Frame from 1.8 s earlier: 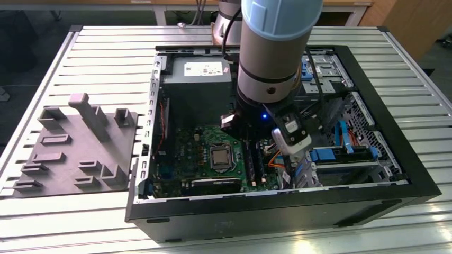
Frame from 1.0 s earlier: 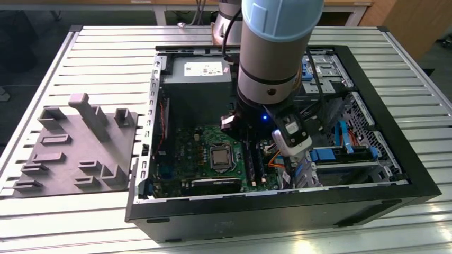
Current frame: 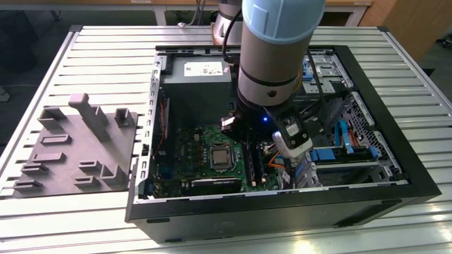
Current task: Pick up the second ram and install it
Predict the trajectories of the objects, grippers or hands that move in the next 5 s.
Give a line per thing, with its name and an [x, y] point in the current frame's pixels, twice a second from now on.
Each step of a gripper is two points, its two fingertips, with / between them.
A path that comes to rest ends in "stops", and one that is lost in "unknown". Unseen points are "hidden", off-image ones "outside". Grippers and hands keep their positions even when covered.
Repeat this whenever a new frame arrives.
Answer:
gripper: [252, 146]/[251, 146] [252, 147]/[252, 147] [252, 148]/[252, 148] [252, 149]/[252, 149] [252, 150]/[252, 150] [253, 152]/[252, 152] [253, 153]/[253, 153] [253, 155]/[253, 155] [253, 157]/[253, 157] stops

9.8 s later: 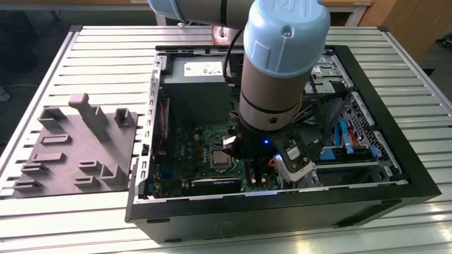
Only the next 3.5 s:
gripper: [252, 162]/[252, 162] [253, 160]/[253, 160] [254, 157]/[254, 157] [255, 155]/[254, 155] [255, 154]/[254, 154] [254, 150]/[253, 150] [253, 144]/[252, 144] [252, 140]/[252, 140]

